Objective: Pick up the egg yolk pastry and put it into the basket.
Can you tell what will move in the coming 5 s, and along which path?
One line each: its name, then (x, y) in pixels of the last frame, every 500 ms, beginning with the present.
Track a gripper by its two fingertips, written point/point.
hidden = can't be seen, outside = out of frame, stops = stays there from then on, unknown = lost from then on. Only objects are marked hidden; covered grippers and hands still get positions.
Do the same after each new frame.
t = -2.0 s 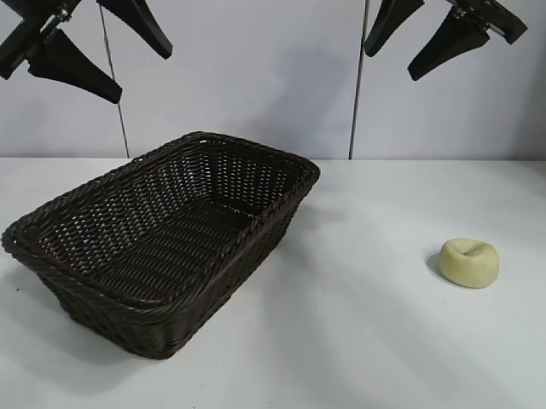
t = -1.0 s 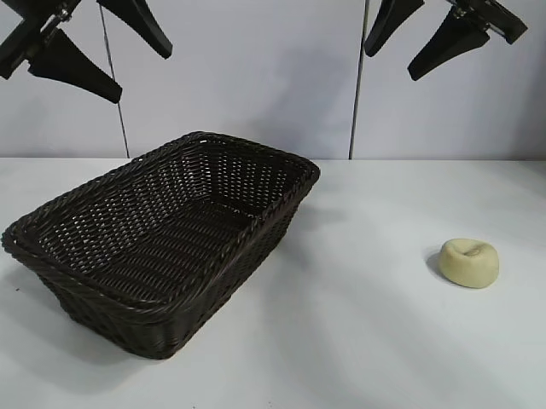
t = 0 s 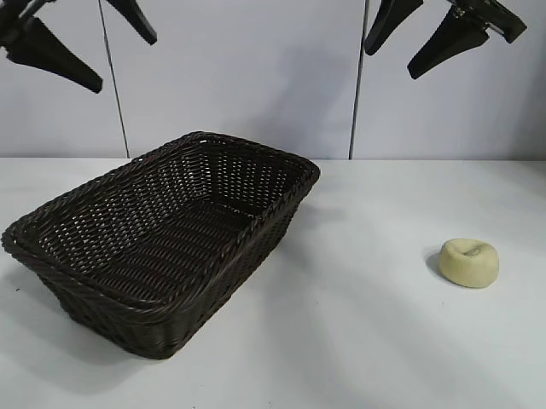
dark wicker basket: (162, 241) (162, 241) (162, 241) (162, 241) (162, 241) (162, 241) (162, 241) (165, 243) (184, 244) (234, 197) (189, 189)
left gripper: (99, 87)/(154, 40) (11, 110)/(69, 64) (0, 229)/(56, 172) (3, 301)/(77, 239) (21, 292)/(91, 225) (17, 289)/(81, 222) (39, 326)/(97, 267) (59, 322)/(88, 284) (70, 305)/(85, 289) (94, 227)/(112, 224) (49, 200)/(71, 194)

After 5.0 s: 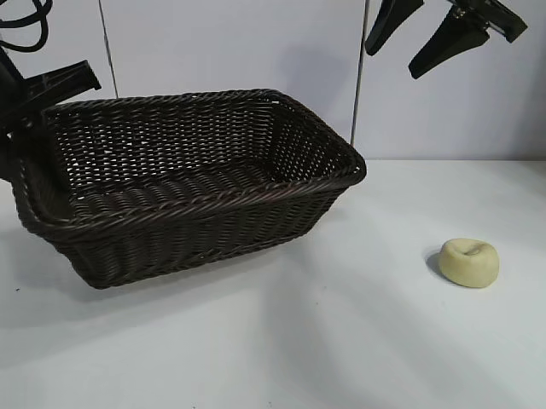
dark wicker basket: (186, 183) (218, 210) (247, 199) (253, 225) (256, 236) (258, 242) stops
left gripper: (47, 198)/(68, 191) (76, 201)/(101, 202) (109, 183)/(135, 187) (118, 206)/(145, 212) (123, 216)/(150, 223) (106, 218)/(172, 212) (92, 150)/(153, 130) (108, 86)/(167, 46) (119, 81)/(177, 35) (119, 122)/(178, 76) (119, 126)/(177, 80)

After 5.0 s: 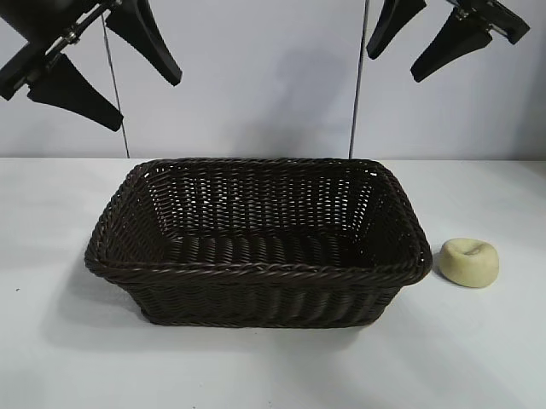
pale yellow egg yolk pastry: (468, 262) (468, 262) (468, 262) (468, 262) (468, 262) (468, 262) (469, 243) (470, 212) (472, 174) (435, 134) (367, 140)
right gripper: (371, 55)/(415, 78) (435, 95)/(485, 101) (480, 97)/(532, 103) (491, 179)/(544, 184) (473, 208)/(544, 214) (460, 212)/(536, 223) (455, 220)/(519, 228) (458, 204)/(505, 204) (461, 181)/(493, 173) (424, 141)/(457, 132) (356, 148)/(389, 137)

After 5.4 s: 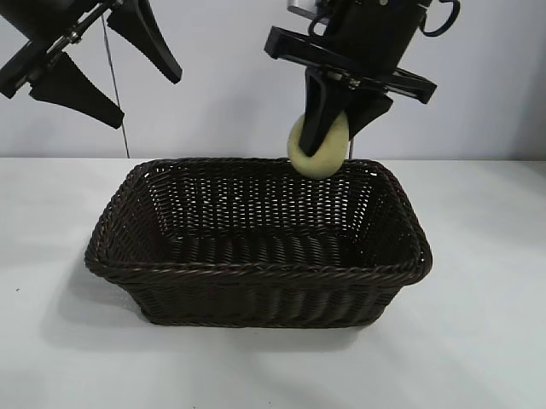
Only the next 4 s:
pale yellow egg yolk pastry: (318, 145) (290, 171) (285, 216) (282, 251) stops
right gripper: (306, 153)/(340, 141) (275, 165)/(311, 158) (263, 184)/(307, 183) (256, 172)/(306, 180) (305, 87)/(356, 102) (343, 47)/(393, 65) (353, 39)/(403, 57) (350, 45)/(401, 64) (351, 59)/(401, 78)

